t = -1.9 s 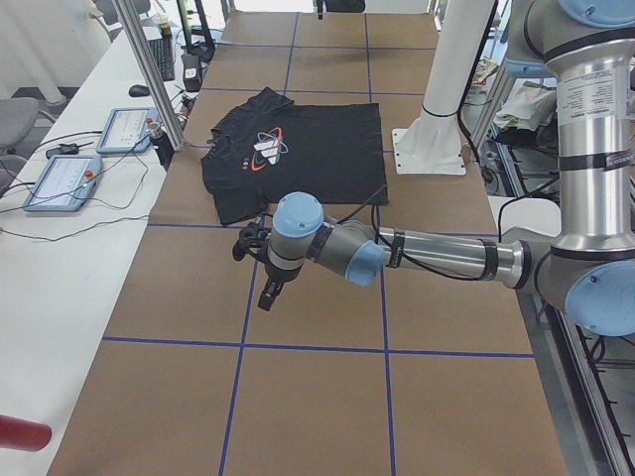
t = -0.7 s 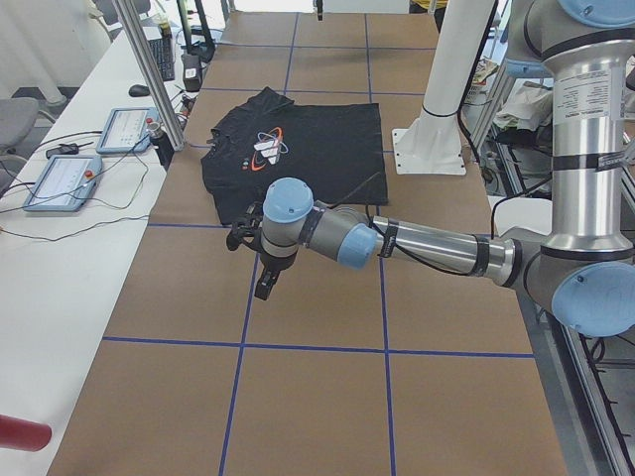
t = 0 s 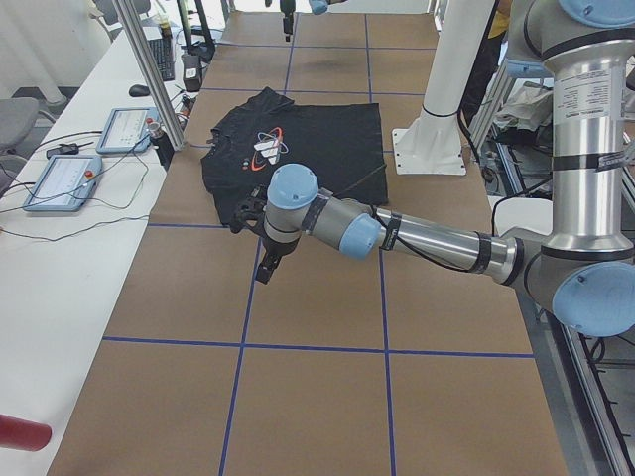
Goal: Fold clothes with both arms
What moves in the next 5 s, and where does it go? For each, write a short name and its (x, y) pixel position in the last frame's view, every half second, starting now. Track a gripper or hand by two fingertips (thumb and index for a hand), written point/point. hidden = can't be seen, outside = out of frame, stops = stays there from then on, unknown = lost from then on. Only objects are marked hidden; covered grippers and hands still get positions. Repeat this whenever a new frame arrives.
robot's left gripper: (265, 277)/(282, 248) (265, 271)/(282, 243) (266, 262)/(284, 234) (267, 259)/(284, 231) (267, 256)/(284, 228) (267, 256)/(284, 228) (267, 256)/(284, 227) (267, 255)/(284, 227) (267, 255)/(284, 227) (267, 255)/(284, 227) (267, 238)/(283, 210)
robot's right gripper: (290, 40)/(292, 33) (268, 60)/(274, 54) (262, 71)/(267, 64) (260, 80)/(266, 73) (264, 91)/(269, 84) (265, 92)/(269, 87) (266, 89)/(266, 88) (262, 89)/(262, 89) (256, 109)/(256, 108) (256, 120)/(256, 120) (256, 123)/(259, 120)

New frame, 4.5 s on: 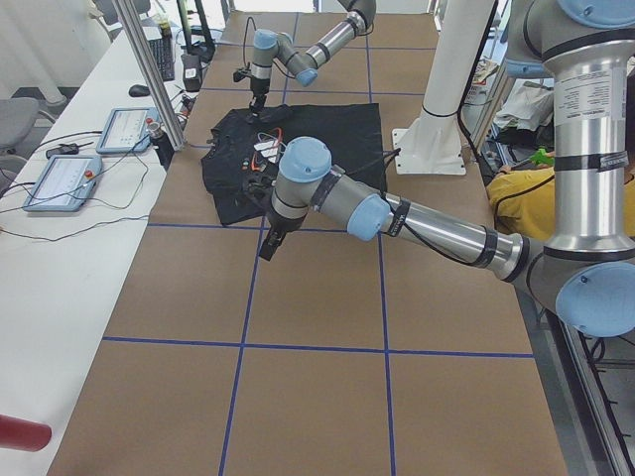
robot's left gripper: (267, 255)/(284, 227) (267, 237)/(283, 209) (243, 200)/(259, 175) (217, 207)/(232, 188) (211, 223)/(226, 208) (215, 224)/(227, 211) (216, 226)/(226, 215) (219, 225)/(226, 218) (220, 213)/(221, 213) (232, 205)/(232, 205) (236, 187)/(237, 186)
robot's right gripper: (256, 120)/(256, 120) (256, 123)/(259, 120) (270, 113)/(277, 107) (285, 103)/(291, 98) (288, 102)/(294, 97) stops

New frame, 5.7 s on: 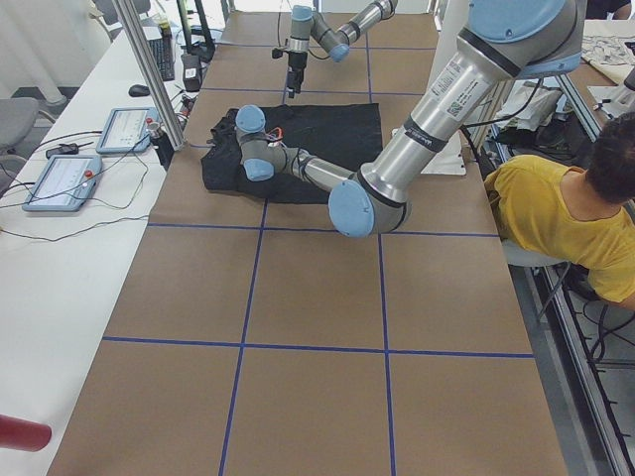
pink plush toy: hidden hidden hidden (591, 30) (595, 42) (602, 66) (595, 83) (572, 91) (553, 100) (555, 105) (557, 107)
hand on the left: outside (605, 134)/(613, 129) (598, 113)/(603, 106) (586, 75)/(584, 64) (583, 66)/(576, 53) (590, 85)/(580, 72) (588, 101)/(574, 88) (575, 113)/(558, 103) (563, 125)/(545, 116) (557, 134)/(544, 120) (555, 137)/(544, 122)
robot's left gripper: (247, 156)/(247, 156) (245, 158)/(246, 157) (243, 163)/(247, 152) (253, 163)/(260, 142) (269, 161)/(275, 139) (278, 155)/(281, 131) (282, 153)/(285, 129) stops
robot's right gripper: (292, 98)/(297, 93) (292, 98)/(298, 93) (292, 98)/(298, 93) (297, 93)/(305, 89) (327, 96)/(339, 92) (351, 97)/(364, 92) (361, 102)/(373, 96) (367, 105)/(378, 98) (370, 107)/(379, 101) (373, 108)/(380, 103) (375, 108)/(381, 104)

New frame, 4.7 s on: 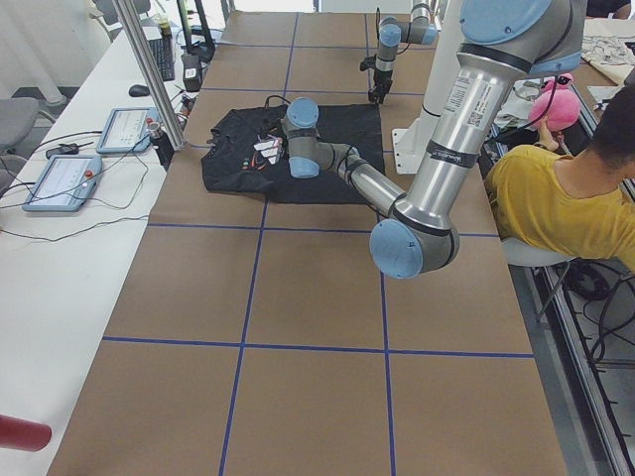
pink plush toy: (556, 106) (558, 108) (560, 110) (559, 113) (535, 122) (510, 132) (519, 138) (538, 143) (543, 142) stops
hand on the left: (555, 137)/(544, 121) (555, 138)/(544, 123) (555, 138)/(544, 124) (554, 139)/(543, 127) (533, 144)/(523, 133) (513, 150)/(504, 140) (519, 152)/(507, 142) (534, 153)/(517, 142) (537, 149)/(519, 139) (536, 143)/(519, 135) (542, 141)/(524, 132)
hand on the right: outside outside outside outside outside outside outside (559, 155)/(568, 143) (559, 149)/(568, 139) (561, 141)/(568, 133) (564, 141)/(570, 131)
robot's left gripper: (283, 151)/(286, 127) (283, 151)/(286, 127) (284, 152)/(287, 127) (305, 168)/(302, 143) (351, 192)/(341, 170) (382, 199)/(369, 181) (395, 204)/(381, 187) (396, 206)/(383, 190) (394, 206)/(383, 192) (393, 206)/(383, 194) (388, 200)/(387, 199)
robot's right gripper: (374, 108)/(380, 103) (376, 108)/(381, 104) (378, 106)/(379, 106) (380, 99)/(380, 99) stops

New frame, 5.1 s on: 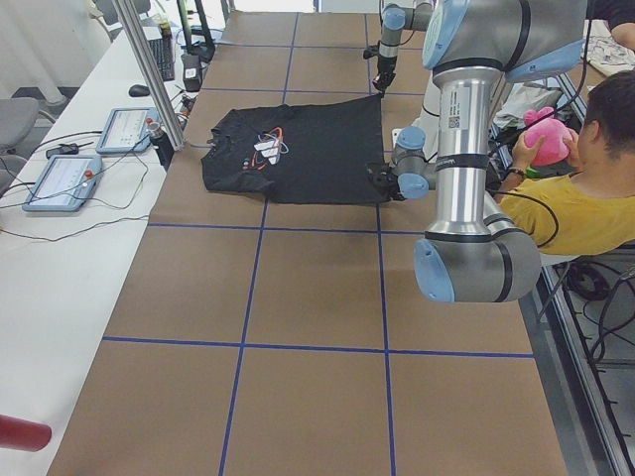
black printed t-shirt: (299, 153) (301, 150) (301, 149) (293, 149) (286, 150) (279, 150) (273, 151) (270, 152) stops
pink plush toy: (547, 138) (539, 137) (534, 137) (536, 141) (539, 145) (542, 149) (545, 152) (547, 154) (545, 152) (540, 144) (535, 137)
hand on the left: (543, 141)/(525, 132) (531, 149)/(516, 138) (523, 155)/(511, 142) (524, 154)/(516, 141) (524, 153)/(521, 141) (529, 151)/(526, 139) (542, 144)/(531, 135) (548, 143)/(532, 133) (548, 145)/(532, 132) (550, 147)/(536, 133) (551, 149)/(539, 134)
hand on the right: (565, 141)/(570, 131) (558, 146)/(560, 130) (553, 149)/(554, 129) (554, 143)/(557, 123) (556, 136)/(560, 118) (558, 133)/(562, 116) (560, 135)/(562, 123) (563, 137)/(561, 125) (562, 139)/(558, 126) (558, 140)/(554, 129) (554, 142)/(550, 132)
robot's left gripper: (388, 199)/(388, 198) (391, 187)/(391, 187) (395, 165)/(395, 165) (384, 145)/(384, 145) (336, 138)/(335, 137) (297, 146)/(296, 146) (279, 150)/(279, 150) (253, 157)/(252, 156) (236, 172)/(236, 172) (231, 178)/(230, 177) (222, 189)/(221, 188)
robot's right gripper: (381, 97)/(381, 97) (382, 95)/(382, 95) (389, 84)/(389, 84) (383, 74)/(384, 74) (347, 69)/(347, 69) (314, 64)/(314, 64) (300, 61)/(300, 61) (286, 69)/(286, 69) (272, 82)/(272, 82) (262, 87)/(262, 87) (253, 91)/(255, 90)

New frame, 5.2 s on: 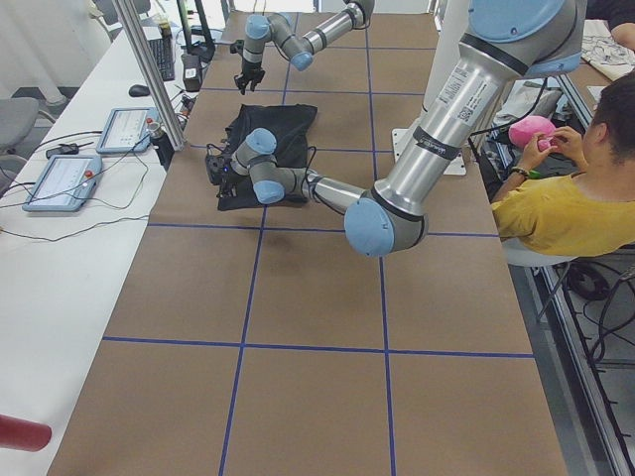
black printed t-shirt: (268, 157) (268, 157) (268, 157) (268, 157) (268, 157) (268, 157) (268, 155) (269, 154) (278, 150) (298, 143) (316, 137)
pink plush toy: (533, 134) (552, 145) (557, 146) (560, 147) (562, 146) (563, 141) (558, 142) (550, 145) (546, 145) (545, 140) (545, 136)
hand on the left: (552, 150)/(541, 135) (546, 150)/(532, 135) (551, 156)/(539, 137) (555, 159)/(543, 138) (558, 160)/(542, 137) (553, 150)/(537, 137) (549, 147)/(531, 137) (545, 147)/(525, 136) (544, 147)/(521, 135) stops
hand on the right: (552, 143)/(549, 133) (571, 129)/(567, 120) (577, 131)/(572, 122) (581, 134)/(577, 125) (585, 141)/(584, 129) (585, 139)/(584, 123) (578, 141)/(579, 127) (567, 143)/(573, 134) (560, 148)/(569, 138) (556, 154)/(568, 136) (552, 160)/(567, 134)
robot's left gripper: (218, 194)/(216, 186) (219, 194)/(213, 171) (220, 186)/(215, 163) (220, 181)/(215, 157) (220, 181)/(215, 158) (221, 183)/(216, 160) (222, 188)/(217, 165) (222, 189)/(217, 166) (224, 182)/(219, 159) (240, 171)/(236, 147) (263, 164)/(256, 140)
robot's right gripper: (244, 93)/(252, 90) (248, 93)/(264, 88) (289, 94)/(304, 90) (303, 103)/(318, 101) (307, 108)/(321, 106) (311, 111)/(321, 109) (314, 109)/(314, 109) (312, 102)/(313, 102) (333, 90)/(333, 90) (378, 95)/(379, 95) (395, 101)/(402, 95)

